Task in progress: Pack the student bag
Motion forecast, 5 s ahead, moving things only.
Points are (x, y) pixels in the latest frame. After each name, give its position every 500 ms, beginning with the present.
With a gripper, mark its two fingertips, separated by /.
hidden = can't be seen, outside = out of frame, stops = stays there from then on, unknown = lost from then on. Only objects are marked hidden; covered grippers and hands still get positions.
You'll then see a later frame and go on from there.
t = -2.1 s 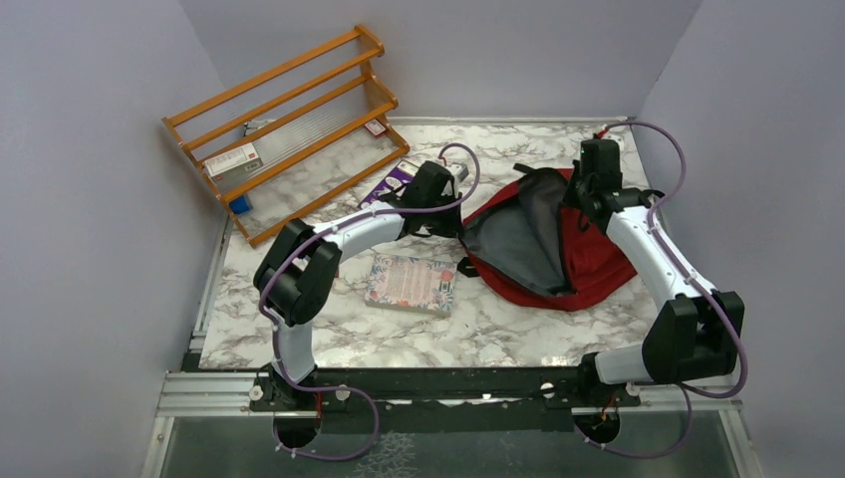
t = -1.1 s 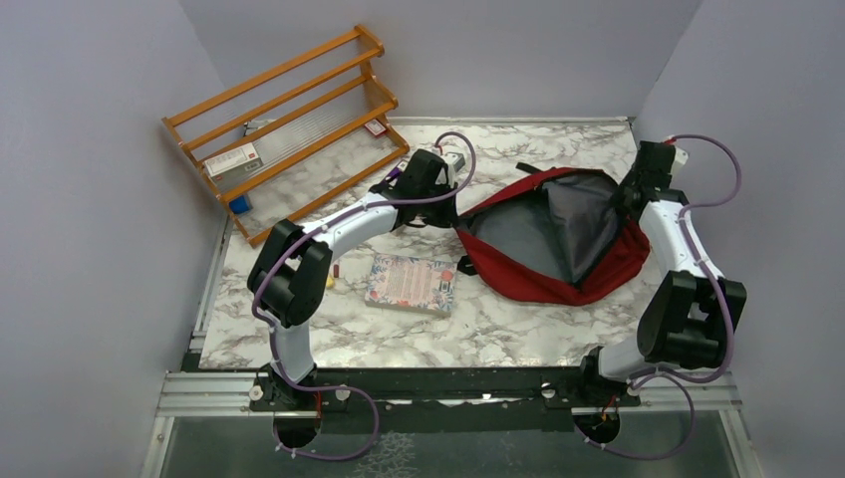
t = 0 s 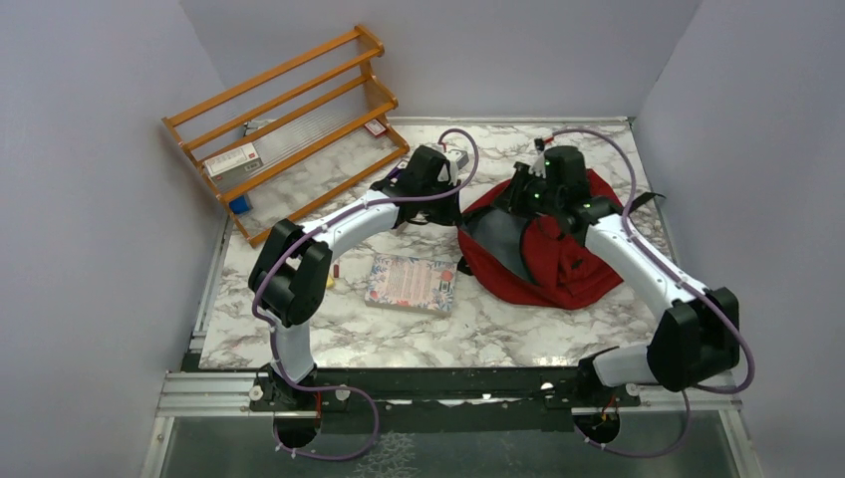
red backpack: (549, 238) (549, 238) (549, 238) (549, 238) (548, 239) (547, 239) (547, 239) (523, 231) stops
robot's left gripper: (463, 221)/(463, 221) (463, 222)/(463, 222) (462, 222)/(462, 222) (462, 223)/(462, 223) (462, 223)/(462, 223) (461, 227)/(461, 227) (460, 225)/(460, 225) (431, 200)/(431, 200) (424, 198)/(424, 198) (432, 202)/(432, 202) (439, 206)/(439, 206)
robot's right gripper: (495, 202)/(498, 203) (517, 234)/(519, 235) (572, 229)/(576, 230) (534, 220)/(557, 227) (519, 250)/(553, 253) (538, 262)/(553, 261) (553, 244)/(553, 244) (589, 246)/(589, 246) (574, 249)/(582, 252) (574, 222)/(598, 231) (539, 202)/(561, 205)

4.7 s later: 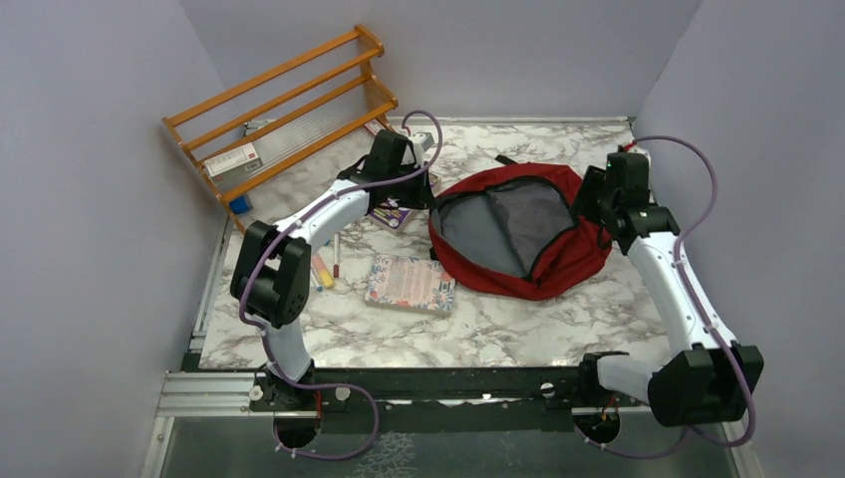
robot's left gripper: (437, 204)/(437, 204) (439, 206)/(439, 206) (395, 204)/(411, 203) (363, 241)/(383, 237) (372, 231)/(389, 228) (396, 245)/(407, 245) (387, 263)/(397, 262) (374, 288)/(384, 286) (377, 293)/(390, 290) stops
robot's right gripper: (576, 204)/(600, 213) (515, 213)/(538, 214) (483, 226)/(506, 225) (423, 287)/(445, 282) (433, 314)/(454, 312) (422, 322)/(440, 320) (423, 307)/(444, 307) (415, 280)/(434, 278) (415, 268)/(439, 268) (411, 296)/(436, 300) (422, 292)/(424, 293)

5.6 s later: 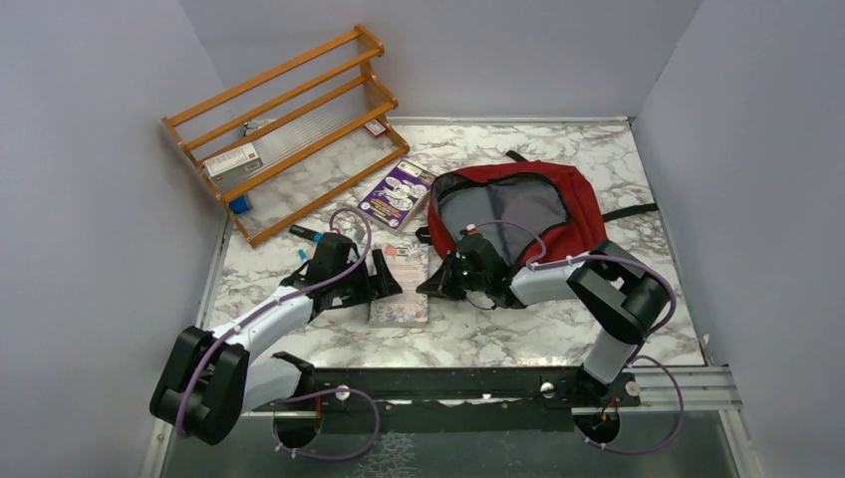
floral book: (400, 284) (403, 253) (406, 222) (409, 192) (442, 182) (452, 210) (461, 218) (466, 220) (471, 222) (474, 223) (476, 217)
robot's left gripper: (376, 297)/(402, 290) (389, 299)/(397, 296) (396, 274)/(400, 273) (392, 209)/(397, 211) (414, 196)/(417, 201) (429, 219)/(431, 225) (428, 227)/(430, 233) (436, 230)/(438, 237) (446, 225)/(447, 231) (449, 215)/(451, 227) (440, 187)/(449, 235)
robot's right gripper: (426, 294)/(426, 294) (426, 293)/(426, 293) (443, 292)/(456, 294) (483, 208)/(511, 200) (512, 181)/(546, 161) (485, 167)/(508, 136) (502, 192)/(503, 153) (499, 209)/(494, 173) (495, 215)/(490, 194) (494, 210)/(492, 202) (511, 216)/(509, 205)

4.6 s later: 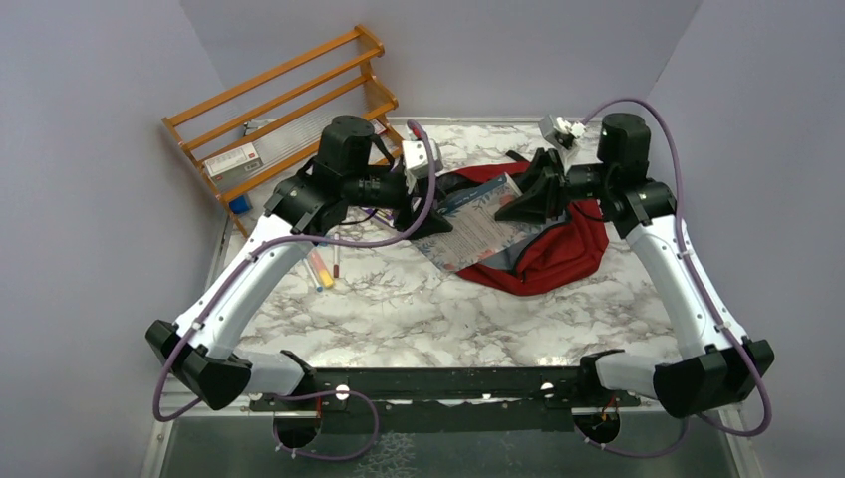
floral book: (475, 223) (476, 214) (482, 195) (486, 192) (492, 197) (467, 198) (432, 197) (416, 205) (413, 201) (417, 200) (427, 199)
robot's left gripper: (449, 201)/(454, 226) (443, 189)/(450, 237) (454, 194)/(454, 233) (459, 202)/(459, 210) (464, 202)/(464, 209) (444, 197)/(447, 201) (416, 203)/(421, 205) (405, 213)/(410, 214) (401, 210)/(406, 212) (401, 210)/(406, 212) (413, 207)/(418, 207)
robot's right gripper: (495, 214)/(494, 206) (515, 215)/(513, 204) (521, 190)/(520, 179) (523, 188)/(522, 177) (523, 185)/(529, 154) (559, 165)/(585, 158) (528, 192)/(556, 193) (486, 223)/(519, 214) (496, 231)/(525, 216) (509, 224)/(518, 218) (516, 208)/(516, 208)

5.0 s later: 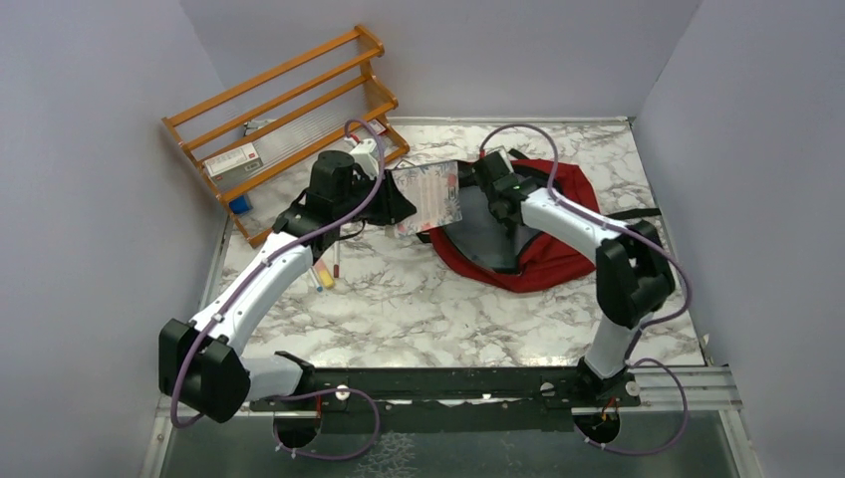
floral book: (425, 198) (448, 206) (466, 211) (486, 221) (509, 215) (523, 218) (528, 222) stops
robot's left gripper: (411, 208)/(416, 208) (436, 214)/(440, 213) (453, 218)/(457, 217) (473, 229)/(476, 228) (506, 214)/(509, 213) (529, 224)/(532, 222) (520, 227)/(534, 224) (499, 226)/(521, 224) (464, 218)/(489, 218) (397, 186)/(431, 190) (404, 219)/(411, 220)

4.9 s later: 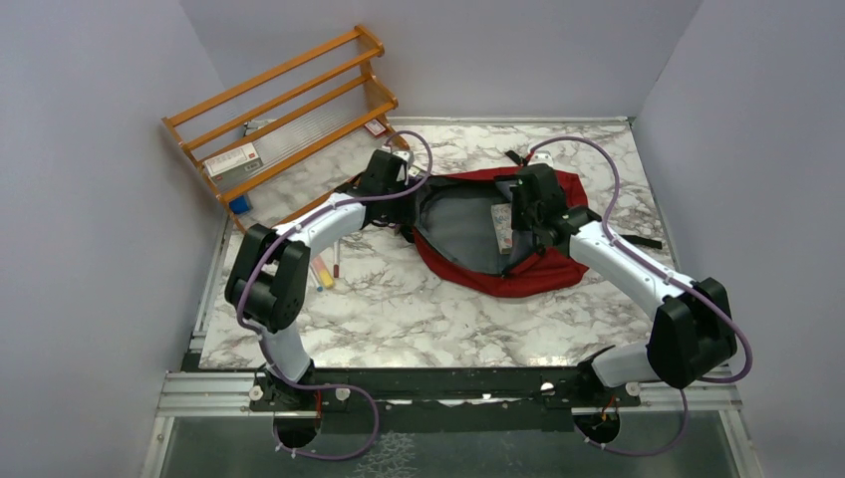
red backpack: (502, 232) (512, 235) (516, 238) (518, 241) stops
purple book: (397, 194) (397, 194) (397, 194) (397, 194) (397, 194) (397, 194) (397, 194) (395, 206) stops
robot's left gripper: (398, 215)/(414, 218) (423, 224)/(423, 224) (429, 246)/(438, 248) (382, 203)/(403, 202) (358, 206)/(387, 200) (357, 213)/(386, 207) (358, 217)/(387, 210) (355, 221)/(383, 213) (353, 218)/(381, 210) (362, 174)/(390, 172) (380, 193)/(404, 193)
robot's right gripper: (518, 214)/(518, 214) (530, 215)/(530, 215) (539, 218)/(548, 218) (513, 193)/(530, 192) (454, 173)/(469, 174) (427, 158)/(442, 159) (417, 168)/(431, 168) (418, 192)/(425, 191) (428, 203)/(440, 200) (428, 176)/(442, 172) (402, 238)/(417, 236)

